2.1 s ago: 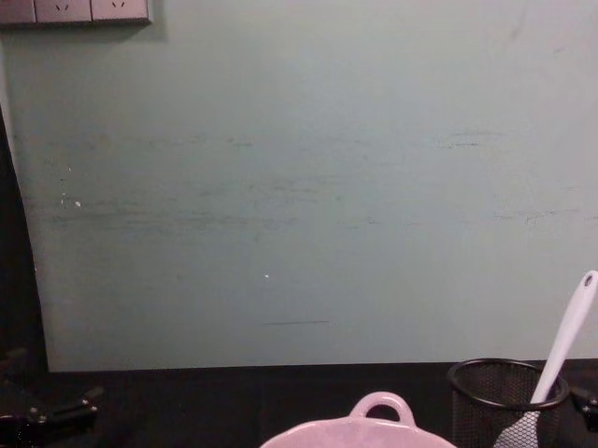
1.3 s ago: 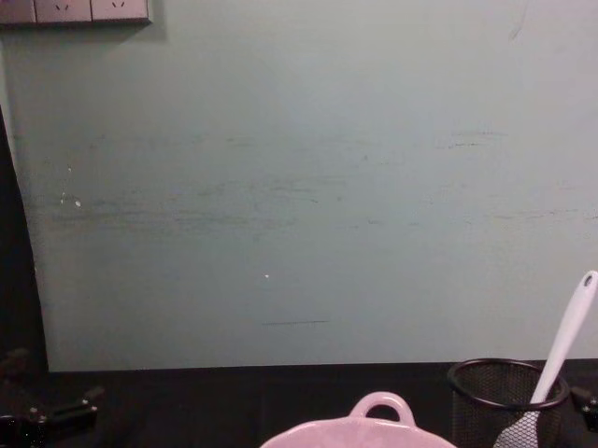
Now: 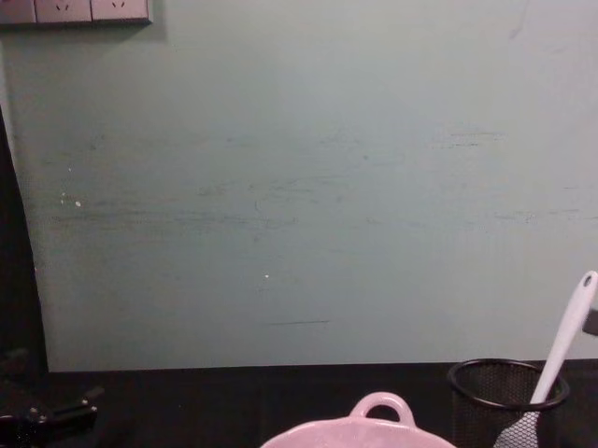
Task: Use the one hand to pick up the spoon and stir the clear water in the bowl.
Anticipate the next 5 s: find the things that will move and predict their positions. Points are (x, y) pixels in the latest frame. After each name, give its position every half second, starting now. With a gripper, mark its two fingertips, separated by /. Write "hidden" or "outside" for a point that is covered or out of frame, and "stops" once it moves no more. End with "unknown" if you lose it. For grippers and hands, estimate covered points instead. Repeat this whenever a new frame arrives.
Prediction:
white spatula: (547, 385) (547, 385) (547, 385) (542, 383) (530, 324) (519, 265) (517, 252) (493, 255) (386, 291) (340, 381) (366, 383)
robot's right gripper: (592, 322)/outside (554, 285)/outside (562, 276)/(593, 306) (578, 292)/(587, 300) (568, 212)/(576, 216) (527, 147)/(535, 148) (524, 142)/(531, 142) (522, 144)/(530, 144) (371, 173)/(379, 173) (320, 275)/(328, 273) (325, 280)/(333, 278)

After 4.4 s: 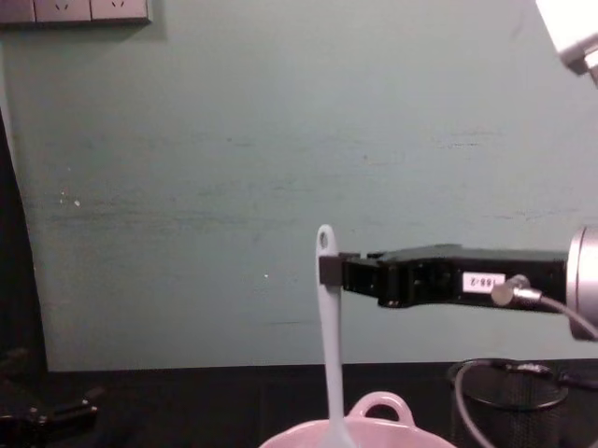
white spatula: (335, 381) (361, 382) (387, 384) (358, 404) (313, 401) (348, 386) (382, 377) (362, 378) (342, 380) (357, 380) (373, 387)
robot's right gripper: (328, 267)/(336, 264) (309, 284)/(317, 281) (383, 272)/(391, 270) (343, 299)/(351, 295) (294, 294)/(302, 292) (345, 287)/(353, 285) (403, 280)/(411, 278) (325, 296)/(334, 293) (291, 290)/(300, 287) (364, 270)/(372, 269) (382, 286)/(390, 283)

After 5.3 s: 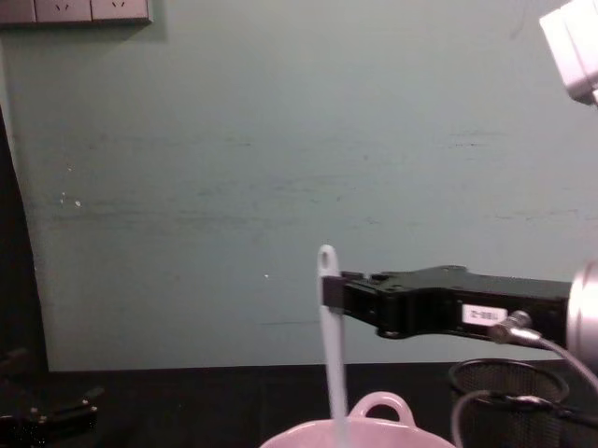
white spatula: (337, 399) (300, 389) (303, 395) (306, 400) (313, 400) (334, 382) (387, 375) (377, 394) (308, 406) (335, 389) (387, 378)
robot's right gripper: (331, 288)/(340, 285) (294, 281)/(303, 278) (361, 265)/(369, 263) (380, 280)/(388, 277) (289, 291)/(298, 288) (292, 280)/(301, 278) (401, 270)/(409, 268) (389, 283)/(397, 280) (296, 300)/(305, 296) (312, 287)/(320, 285) (400, 274)/(409, 272)

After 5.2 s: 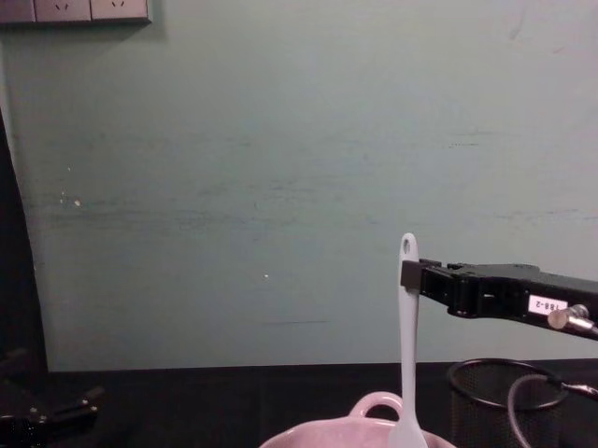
white spatula: (408, 377) (349, 403) (359, 390) (368, 377) (387, 384) (315, 403) (309, 394) (352, 388) (375, 381) (350, 352) (393, 320)
robot's right gripper: (409, 271)/(417, 269) (342, 292)/(350, 289) (290, 292)/(300, 289) (343, 280)/(351, 278) (391, 281)/(399, 278) (294, 299)/(303, 296) (293, 283)/(302, 281) (361, 281)/(369, 280) (362, 296)/(370, 293) (332, 256)/(341, 254) (388, 160)/(397, 158)

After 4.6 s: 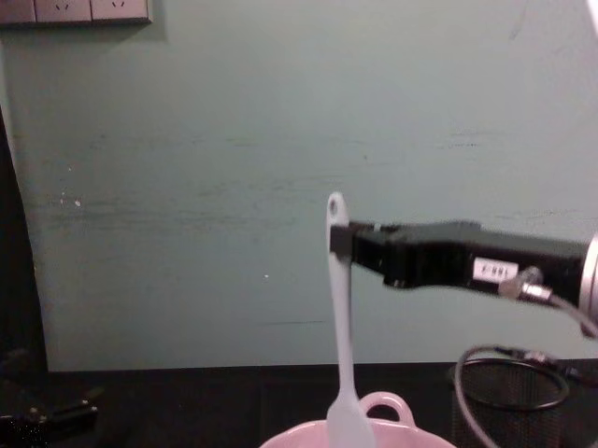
white spatula: (345, 346) (404, 314) (464, 282) (505, 281) (509, 326) (515, 357) (524, 368) (532, 378) (537, 385) stops
robot's right gripper: (338, 234)/(348, 232) (406, 144)/(415, 142) (470, 126)/(479, 124) (506, 174)/(514, 173) (521, 228)/(529, 229) (529, 263)/(536, 265) (539, 275)/(551, 280) (555, 279)/(593, 298) (559, 324)/outside outside outside

